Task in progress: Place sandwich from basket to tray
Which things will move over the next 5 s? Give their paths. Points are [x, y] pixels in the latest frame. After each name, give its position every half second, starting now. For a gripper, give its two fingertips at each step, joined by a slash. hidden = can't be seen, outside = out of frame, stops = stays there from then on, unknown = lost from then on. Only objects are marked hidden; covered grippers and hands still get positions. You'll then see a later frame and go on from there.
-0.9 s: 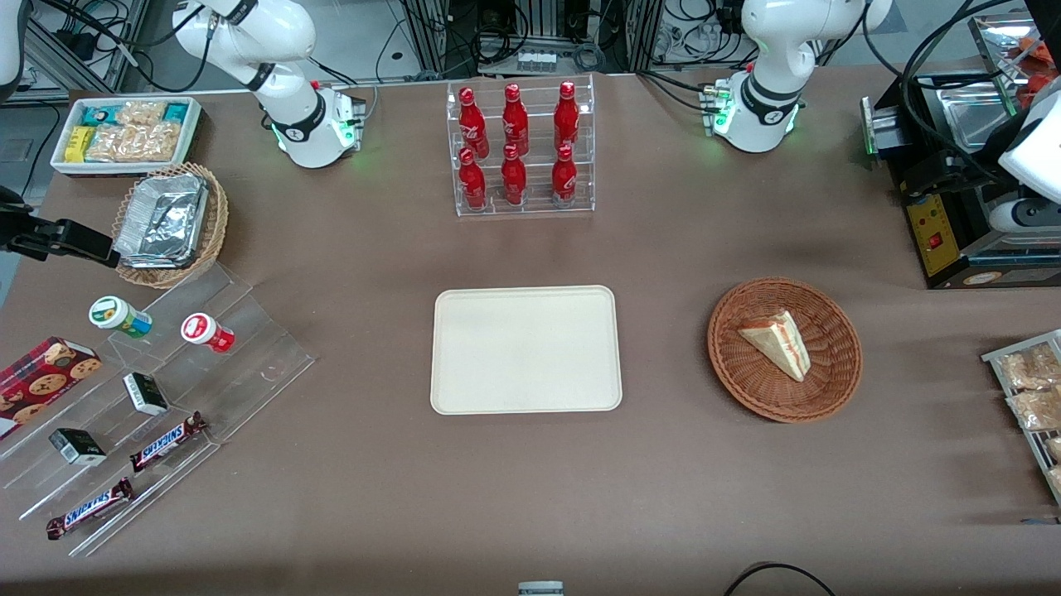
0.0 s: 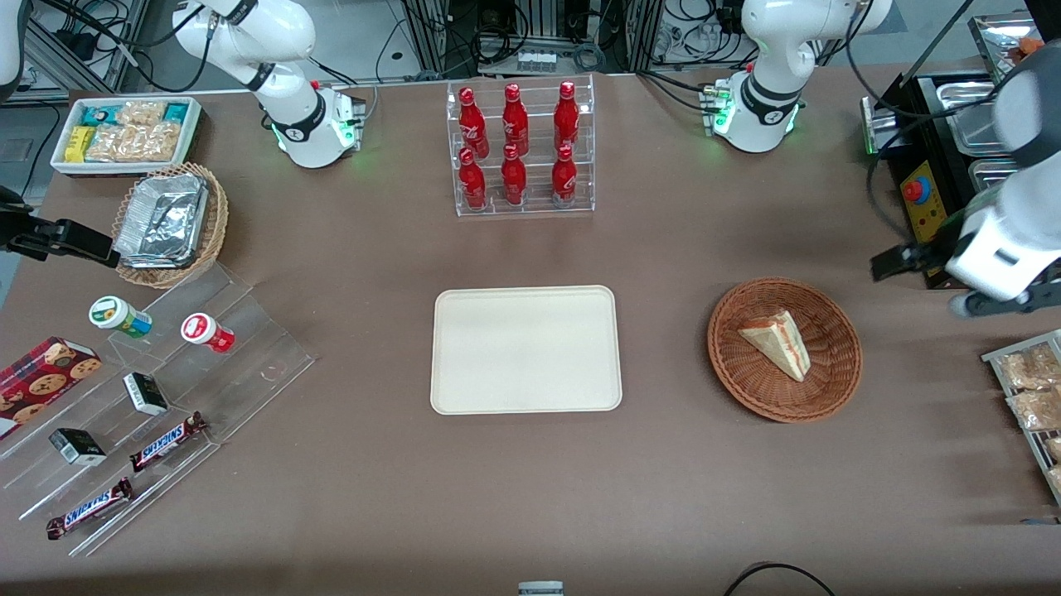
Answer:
wrapped triangular sandwich: [778, 343] [778, 343] [778, 343] [778, 344] [779, 347] [785, 343] [738, 329] [624, 325] [553, 332] [541, 334] [529, 337]
gripper: [877, 274]/[938, 265] [802, 320]/[844, 295] [775, 329]/[810, 302] [767, 342]/[798, 315] [770, 340]/[787, 324] [781, 339]/[787, 334] [748, 296]/[756, 292] [609, 292]/[617, 291] [530, 308]/[537, 307] [518, 314]/[525, 314] [523, 320]/[529, 320]

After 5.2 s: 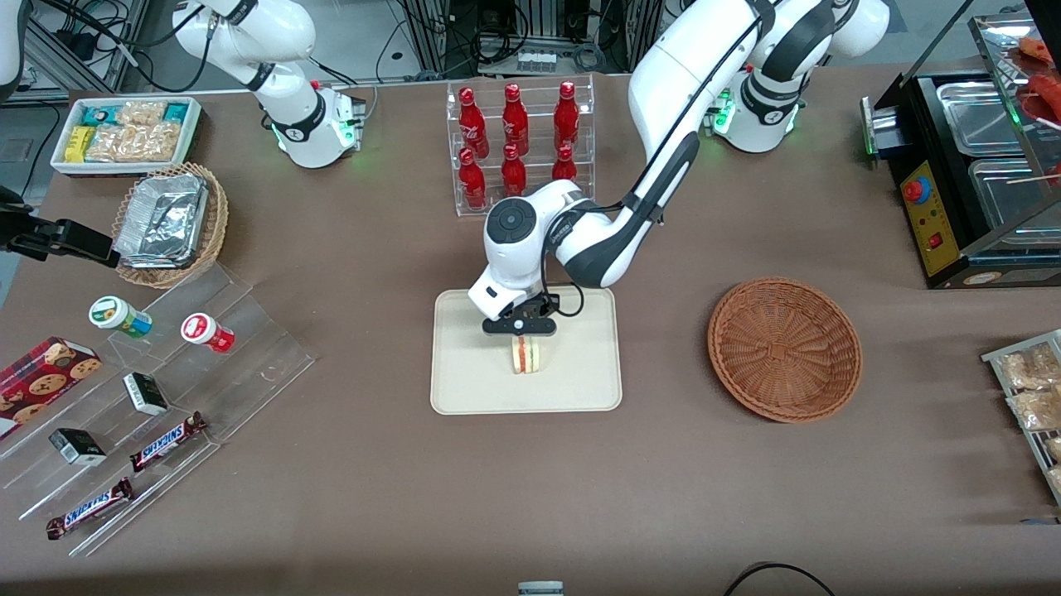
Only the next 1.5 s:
gripper: [519, 321]/[532, 321] [513, 324]/[557, 321] [572, 299]/[627, 285] [707, 262]/[772, 245]

